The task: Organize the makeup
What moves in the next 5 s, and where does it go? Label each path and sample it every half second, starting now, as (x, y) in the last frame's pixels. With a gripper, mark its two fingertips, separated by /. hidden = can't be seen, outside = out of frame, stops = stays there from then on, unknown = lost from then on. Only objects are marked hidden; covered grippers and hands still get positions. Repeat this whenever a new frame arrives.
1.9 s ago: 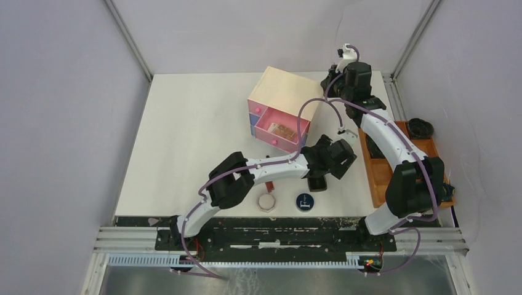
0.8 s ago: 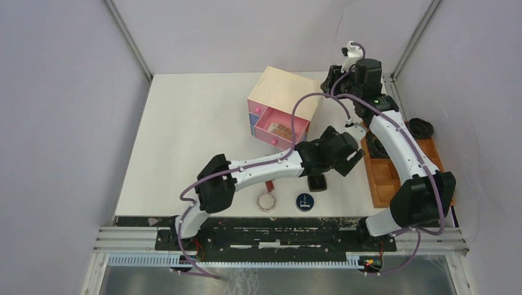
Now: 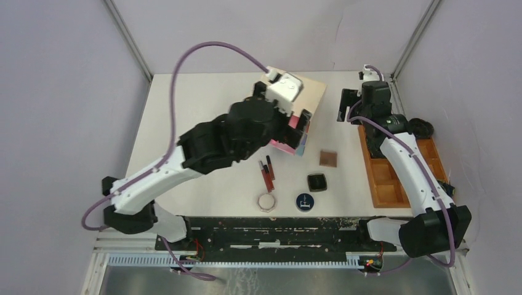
brown square compact: (328, 159) (328, 159) (328, 159) (328, 159) (316, 151) stops
robot's left gripper: (281, 106)/(308, 124) (227, 126)/(253, 137) (211, 134)/(237, 141) (212, 135)/(238, 142) (211, 137)/(237, 144) (210, 137)/(236, 144) (210, 137)/(236, 144) (218, 140)/(243, 148) stops
robot's right gripper: (341, 111)/(363, 112) (332, 147)/(351, 151) (321, 156)/(339, 160) (320, 156)/(336, 159) (331, 156)/(333, 156) (321, 148)/(338, 150) (314, 147)/(331, 148) (318, 147)/(333, 142) (319, 153)/(334, 146) (317, 155)/(332, 148) (314, 148)/(329, 142)

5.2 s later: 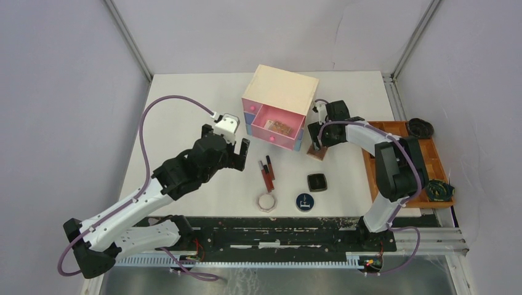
robot's right gripper: (313, 147)/(328, 142) (312, 146)/(328, 140) (309, 149)/(324, 143) (311, 161)/(326, 157) (310, 159)/(329, 154) (308, 165)/(327, 157) (309, 165)/(328, 157) (311, 164)/(326, 158) (311, 164)/(327, 159) (307, 163)/(327, 155) (306, 161)/(325, 154)

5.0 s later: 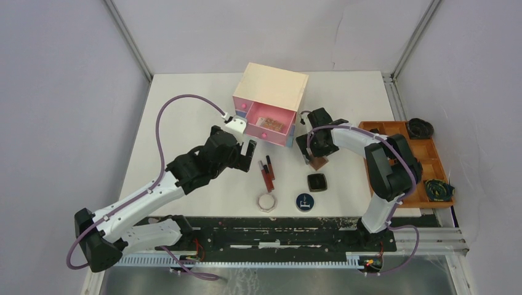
brown square compact: (318, 161) (321, 157) (326, 151) (324, 125) (289, 104) (274, 118) (273, 119) stops
robot's left gripper: (227, 145)/(250, 154) (227, 145)/(250, 154) (227, 145)/(250, 154) (226, 145)/(249, 154) (225, 145)/(248, 154) (223, 148)/(246, 156) (224, 148)/(247, 157) (224, 150)/(247, 158) (224, 150)/(247, 159) (242, 151)/(244, 152) (254, 146)/(254, 146)
robot's right gripper: (306, 161)/(325, 154) (310, 158)/(322, 153) (316, 149)/(331, 144) (316, 120)/(333, 115) (284, 101)/(299, 94) (265, 111)/(278, 103) (264, 119)/(277, 111) (262, 121)/(280, 109) (266, 109)/(286, 96) (305, 73)/(305, 72) (315, 60)/(315, 60)

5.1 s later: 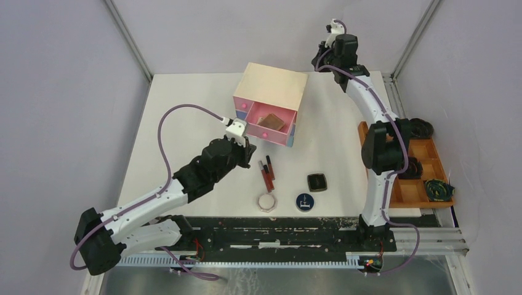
pink drawer: (270, 123) (270, 123) (270, 123) (270, 122) (271, 117) (272, 110) (272, 104) stops
robot's left gripper: (255, 146)/(255, 146) (258, 144)/(258, 144) (259, 143)/(259, 143) (263, 140)/(263, 140) (266, 130)/(266, 130) (266, 123)/(266, 123) (264, 117)/(264, 117) (267, 105)/(267, 105) (239, 108)/(245, 110) (220, 128)/(239, 131) (237, 124)/(255, 130)
robot's right gripper: (312, 60)/(312, 60) (298, 64)/(298, 64) (294, 74)/(294, 74) (293, 77)/(293, 77) (293, 77)/(293, 77) (293, 78)/(293, 78) (293, 80)/(293, 80) (294, 84)/(294, 84) (296, 87)/(297, 88) (310, 81)/(315, 83) (319, 64)/(325, 64)

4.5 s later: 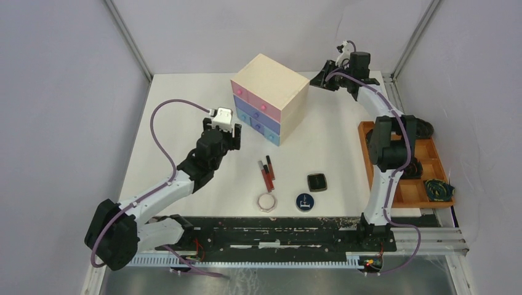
wide purple-blue drawer: (267, 107) (267, 107) (267, 107) (267, 107) (267, 107) (267, 107) (267, 107) (267, 107) (262, 113) (257, 121) (254, 124)
robot's left gripper: (221, 126)/(239, 130) (236, 125)/(254, 131) (239, 111)/(257, 118) (245, 111)/(260, 118) (247, 115)/(258, 120) (248, 115)/(260, 121) (250, 109)/(262, 116) (256, 114)/(257, 114) (252, 119)/(252, 119) (244, 129)/(244, 129) (244, 132)/(244, 132)
robot's right gripper: (309, 82)/(314, 84) (318, 66)/(324, 66) (314, 64)/(320, 64) (295, 72)/(300, 71) (276, 88)/(281, 87) stops

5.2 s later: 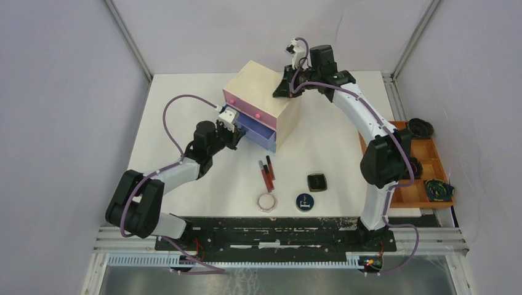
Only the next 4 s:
robot's left gripper: (244, 132)/(244, 132) (244, 134)/(244, 134) (242, 141)/(242, 141) (236, 151)/(236, 151) (233, 146)/(239, 148) (236, 142)/(242, 143) (237, 136)/(244, 138) stops
robot's right gripper: (273, 94)/(273, 94) (264, 93)/(264, 93) (263, 88)/(263, 88) (263, 86)/(263, 86) stops

